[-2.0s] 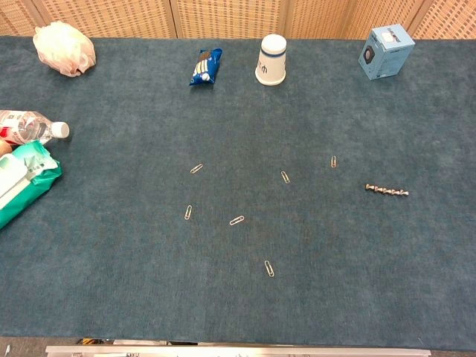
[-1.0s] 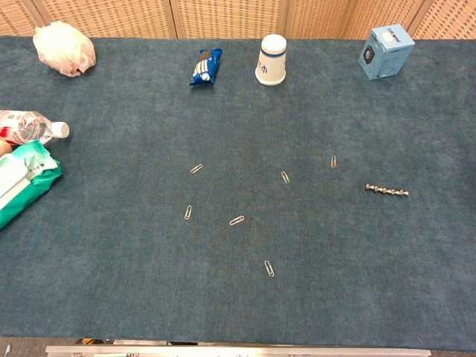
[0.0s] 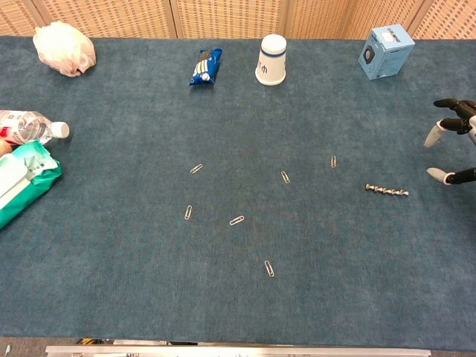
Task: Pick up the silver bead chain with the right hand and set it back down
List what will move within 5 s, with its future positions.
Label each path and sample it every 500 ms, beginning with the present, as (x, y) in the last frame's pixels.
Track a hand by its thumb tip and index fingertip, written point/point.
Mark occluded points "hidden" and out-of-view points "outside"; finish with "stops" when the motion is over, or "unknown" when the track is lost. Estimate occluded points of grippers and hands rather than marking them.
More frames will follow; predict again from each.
silver bead chain: (387, 190) (387, 190) (387, 190) (387, 190) (387, 190) (387, 190) (387, 190) (387, 191) (387, 191) (389, 188) (390, 180)
right robot hand: (428, 170)/(426, 145) (425, 184)/(422, 163) (418, 191)/(413, 173) (410, 198)/(404, 181) (404, 200)/(398, 184) (401, 199)/(396, 186) (400, 198)/(395, 187) (398, 198)/(395, 188) (398, 196)/(396, 188) (401, 193)/(398, 185) (402, 183)/(400, 176)

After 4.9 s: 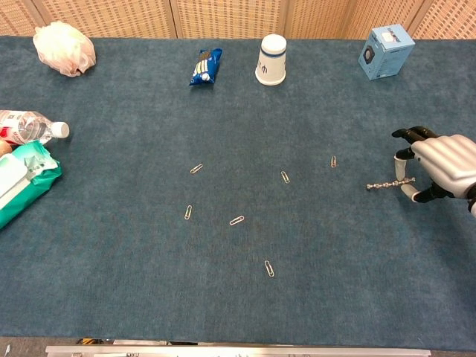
silver bead chain: (390, 184) (388, 167) (380, 155) (365, 149) (348, 152) (335, 153) (319, 156) (306, 161) (297, 166) (308, 157) (345, 147)
metal paper clip: (333, 161) (333, 161) (333, 161) (333, 161) (330, 161) (318, 164) (304, 168) (292, 173) (286, 177) (295, 170) (328, 159)
metal paper clip: (285, 177) (285, 177) (285, 177) (285, 177) (285, 177) (285, 177) (285, 177) (285, 177) (283, 177) (292, 169) (325, 158)
right robot hand: (402, 187)/(401, 179) (399, 170)/(398, 162) (390, 157)/(389, 150) (375, 150)/(373, 143) (357, 152)/(355, 145) (343, 152)/(340, 146) (327, 155)/(324, 150) (313, 160)/(310, 154) (305, 164)/(302, 158) (317, 156)/(313, 150) (355, 148)/(352, 141)

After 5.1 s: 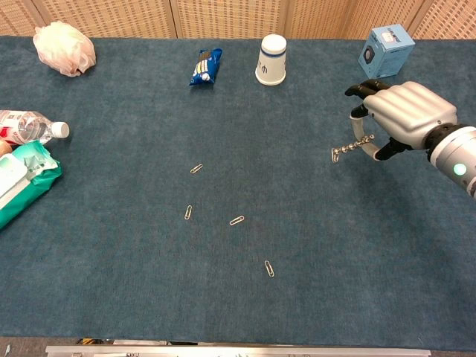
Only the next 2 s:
silver bead chain: (353, 145) (371, 156) (380, 167) (388, 178) (388, 178)
metal paper clip: (336, 156) (353, 167) (361, 171) (367, 173) (367, 173)
metal paper clip: (333, 155) (350, 165) (359, 170) (366, 172) (366, 172)
right robot hand: (364, 146)/(361, 139) (382, 157)/(379, 150) (390, 164)/(382, 147) (427, 156)/(413, 118) (471, 138)/(460, 91)

